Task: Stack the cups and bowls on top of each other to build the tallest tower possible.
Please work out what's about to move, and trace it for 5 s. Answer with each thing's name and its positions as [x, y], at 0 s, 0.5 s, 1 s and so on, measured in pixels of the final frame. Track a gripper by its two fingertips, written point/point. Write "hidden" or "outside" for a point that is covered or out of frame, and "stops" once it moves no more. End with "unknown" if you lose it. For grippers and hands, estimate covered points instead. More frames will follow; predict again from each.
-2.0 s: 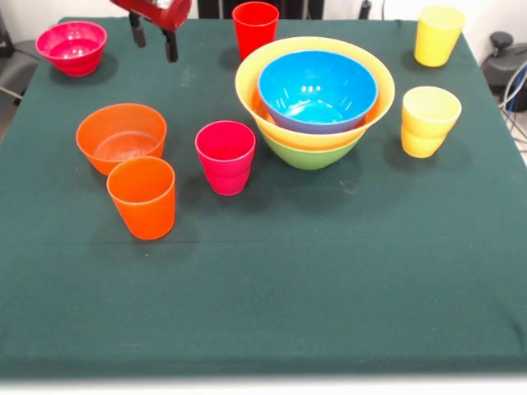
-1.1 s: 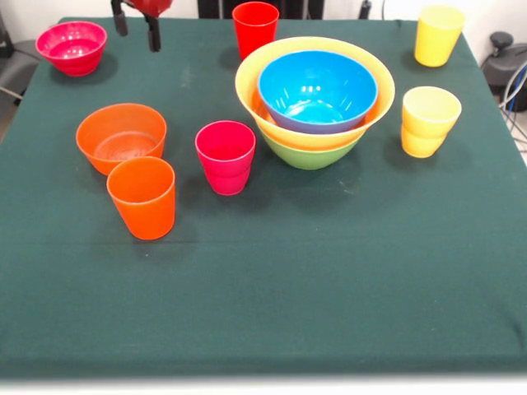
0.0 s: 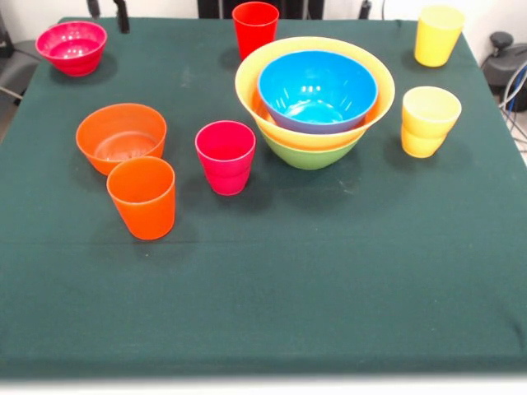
red robot gripper: [95, 16]/[125, 32] [74, 0]/[105, 12] [94, 13]/[119, 26] [111, 23]/[134, 36] [111, 24]/[133, 37] [110, 25]/[131, 38] [105, 26]/[126, 38] [89, 13]/[112, 26] [85, 9]/[108, 21] [90, 21]/[118, 30] [92, 35]/[126, 37]

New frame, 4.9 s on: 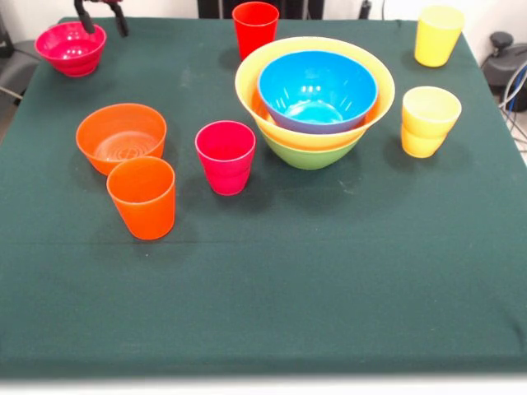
red robot gripper: [91, 32]/[124, 35] [99, 46]/[134, 44] [99, 45]/[134, 43] [71, 25]/[108, 26] outside outside outside [29, 0]/[64, 2] [29, 0]/[64, 4] [37, 7]/[72, 13] [51, 24]/[87, 28]

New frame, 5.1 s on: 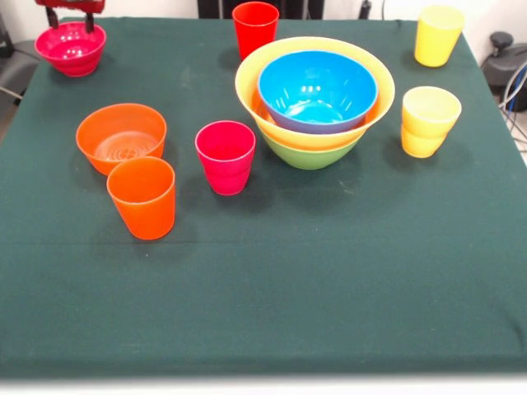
small pink bowl: [71, 49] [75, 46] [81, 43] [75, 46] stops
red robot gripper: [54, 27]/[90, 31] [64, 38]/[100, 43] [69, 39]/[105, 44] [61, 35]/[96, 39] [46, 25]/[82, 32] [48, 24]/[84, 31] [54, 25]/[91, 33] [60, 27]/[97, 35] [68, 30]/[105, 37] [78, 35]/[115, 42] [90, 44]/[125, 51]

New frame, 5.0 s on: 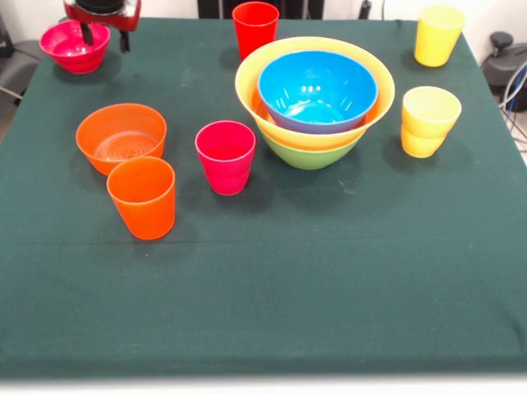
small pink bowl: [75, 46] [75, 46] [72, 46] [70, 46] [70, 46] [70, 46] [70, 46] [70, 46] [72, 45] [62, 42] [59, 41]
red robot gripper: [90, 44]/[125, 51] [96, 46]/[132, 54] [81, 39]/[113, 47] [84, 42]/[116, 49] [84, 47]/[117, 54] [81, 46]/[114, 53] [83, 46]/[115, 53] [86, 48]/[119, 58] [86, 47]/[119, 58] [86, 49]/[100, 54] [87, 50]/[94, 53]

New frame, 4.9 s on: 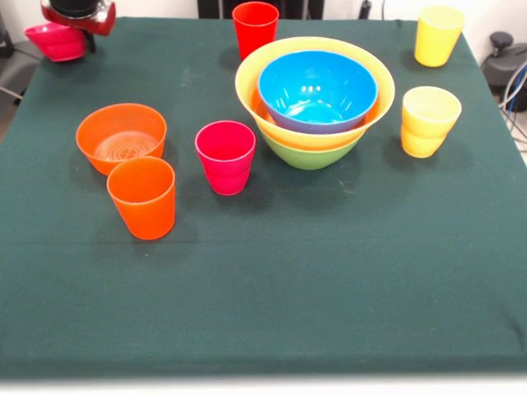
small pink bowl: [58, 40] [63, 44] [71, 39] [92, 29] [104, 35] [122, 38] [129, 23] [129, 24] [152, 35] [166, 38] [179, 29]
red robot gripper: [86, 49]/[92, 52] [94, 53]/[100, 55] [106, 48]/[111, 49] [128, 39]/[133, 40] [143, 46]/[148, 47] [162, 50]/[167, 51] [170, 36]/[175, 37] [172, 39]/[177, 39] [195, 52]/[201, 52] [209, 56]/[214, 56] [221, 46]/[227, 46]

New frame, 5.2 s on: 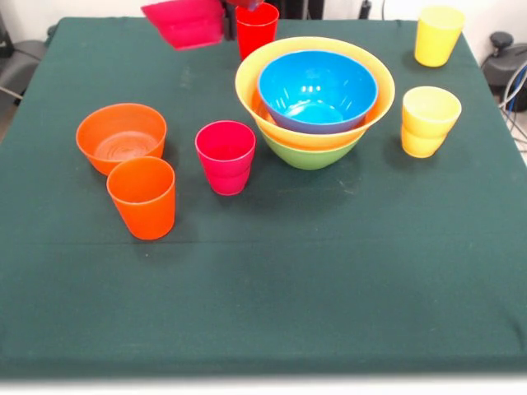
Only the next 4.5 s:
small pink bowl: [185, 22] [204, 27] [215, 33] [224, 34] [257, 43] [271, 54] [268, 57] [274, 63] [286, 57] [290, 50]
red robot gripper: [227, 39]/[233, 39] [248, 47]/[254, 47] [260, 56]/[266, 56] [269, 57]/[275, 57] [300, 65]/[306, 65] [310, 76]/[316, 76] [307, 79]/[312, 79] [312, 84]/[318, 84] [323, 78]/[329, 79] [326, 72]/[332, 73]

